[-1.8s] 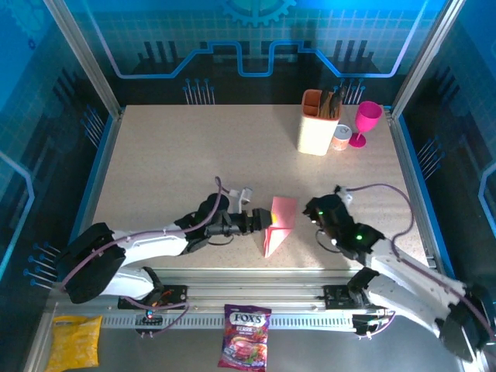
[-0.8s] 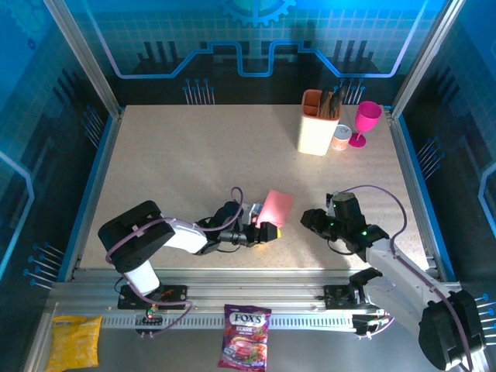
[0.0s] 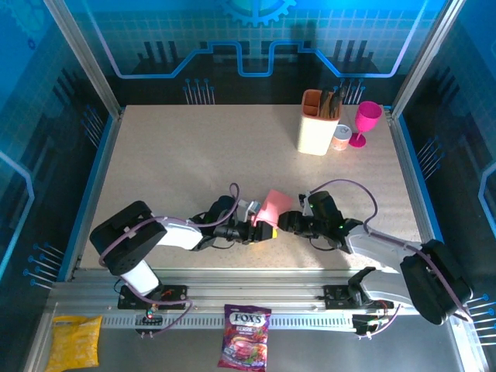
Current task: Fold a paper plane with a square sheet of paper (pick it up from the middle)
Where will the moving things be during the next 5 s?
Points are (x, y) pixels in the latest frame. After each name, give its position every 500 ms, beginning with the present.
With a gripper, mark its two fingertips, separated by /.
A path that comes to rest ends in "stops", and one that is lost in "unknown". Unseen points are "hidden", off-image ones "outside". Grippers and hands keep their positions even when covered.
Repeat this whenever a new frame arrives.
pink folded paper: (270, 215) (272, 217) (268, 212) (262, 207) (261, 206) (262, 207) (263, 208) (260, 211) stops
robot's left gripper: (266, 237)/(276, 234) (268, 222)/(279, 221) (262, 216)/(274, 214) (254, 213)/(266, 210) (255, 213)/(266, 211) (255, 212)/(266, 209) (256, 214)/(266, 211) (249, 208)/(261, 207) (241, 227)/(256, 237) (245, 227)/(258, 242) (249, 226)/(256, 234)
robot's right gripper: (278, 222)/(288, 225) (283, 218)/(292, 222) (283, 219)/(293, 222) (281, 224)/(291, 228) (271, 211)/(280, 215) (269, 215)/(271, 216) (270, 220)/(271, 221) stops

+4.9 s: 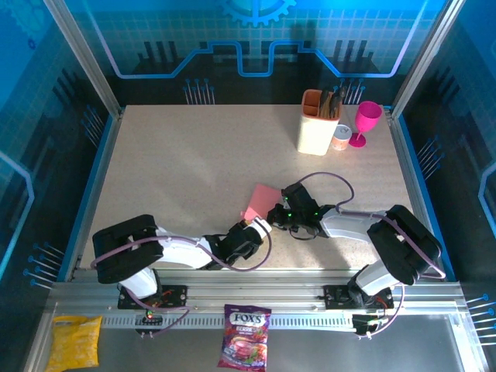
pink folded paper: (258, 209) (258, 209) (257, 207) (258, 205) (258, 202) (257, 199) (255, 197) (249, 192) (246, 191) (251, 209) (253, 221)
robot's left gripper: (249, 225)/(257, 234) (246, 223)/(255, 234) (251, 227)/(251, 228) (253, 223)/(253, 223) (251, 212)/(251, 212) (258, 213)/(258, 213) (251, 206)/(251, 207) (243, 200)/(243, 200) (241, 200)/(241, 200) (248, 228)/(249, 228) (250, 216)/(253, 217)
robot's right gripper: (268, 220)/(268, 220) (267, 220)/(268, 220) (267, 219)/(267, 219) (273, 206)/(282, 211) (274, 213)/(282, 217) (272, 213)/(281, 217) (269, 212)/(278, 217) (263, 211)/(273, 216) (261, 202)/(269, 207) (269, 213)/(278, 217) (271, 225)/(281, 229)

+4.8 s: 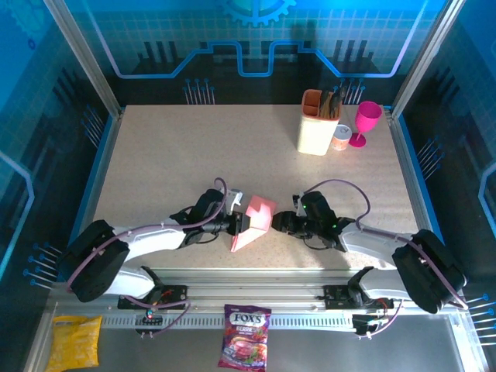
pink folded paper: (253, 221) (252, 220) (250, 219) (247, 218) stops
robot's left gripper: (247, 220)/(250, 221) (255, 219)/(258, 220) (253, 220)/(256, 221) (242, 216)/(245, 217) (242, 217)/(245, 217) (242, 217)/(245, 217) (239, 207)/(246, 209) (240, 230)/(250, 237) (241, 232)/(252, 242) (242, 233)/(248, 237) (244, 232)/(244, 233)
robot's right gripper: (272, 223)/(282, 226) (274, 227)/(284, 231) (273, 229)/(283, 232) (263, 228)/(274, 231) (256, 221)/(267, 224) (252, 217)/(259, 219) (255, 220)/(256, 220) stops

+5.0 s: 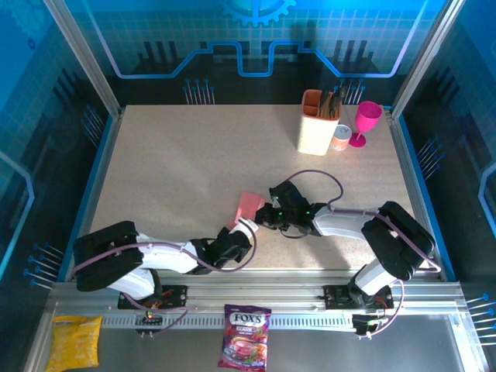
robot's right gripper: (256, 219)/(256, 220) (262, 195)/(270, 198) (248, 195)/(251, 196) (247, 212)/(249, 212) (247, 213)/(249, 214) (242, 210)/(250, 212) (251, 193)/(259, 194) (252, 223)/(255, 223) (250, 215)/(252, 216) (258, 213)/(260, 214) (244, 219)/(246, 220)

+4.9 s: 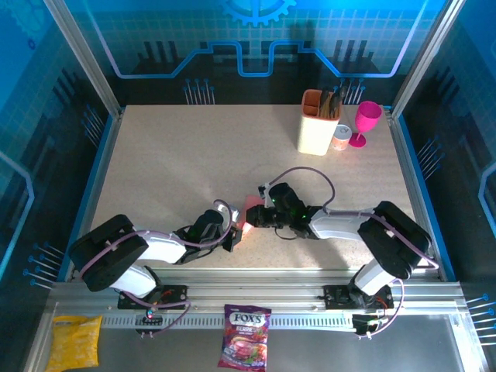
robot's left gripper: (241, 231)/(241, 232) (241, 231)/(241, 231) (242, 220)/(246, 223) (251, 223)/(251, 223) (246, 226)/(246, 227) (248, 232)/(248, 232) (248, 233)/(248, 233) (243, 234)/(243, 234) (240, 237)/(240, 237) (221, 257)/(222, 257) (237, 240)/(238, 240)

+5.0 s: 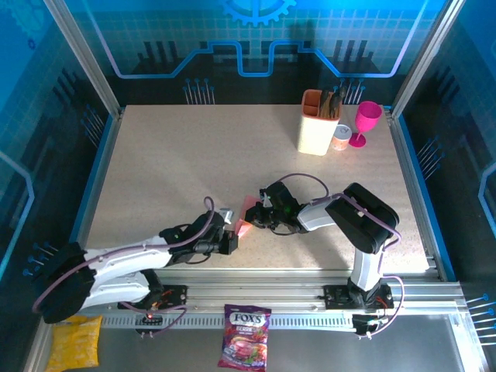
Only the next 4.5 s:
pink folded paper: (245, 219) (245, 219) (245, 218) (247, 217) (247, 216) (246, 216) (247, 215) (248, 213) (254, 205) (259, 199)
robot's left gripper: (237, 240)/(237, 240) (247, 230)/(247, 230) (241, 239)/(241, 239) (242, 238)/(242, 238) (243, 237)/(244, 237) stops
robot's right gripper: (246, 220)/(246, 220) (246, 220)/(246, 220) (246, 220)/(246, 220) (250, 216)/(250, 216) (248, 228)/(248, 228) (244, 229)/(244, 229) (247, 225)/(247, 225) (250, 221)/(250, 221) (251, 217)/(251, 217) (261, 204)/(261, 204)

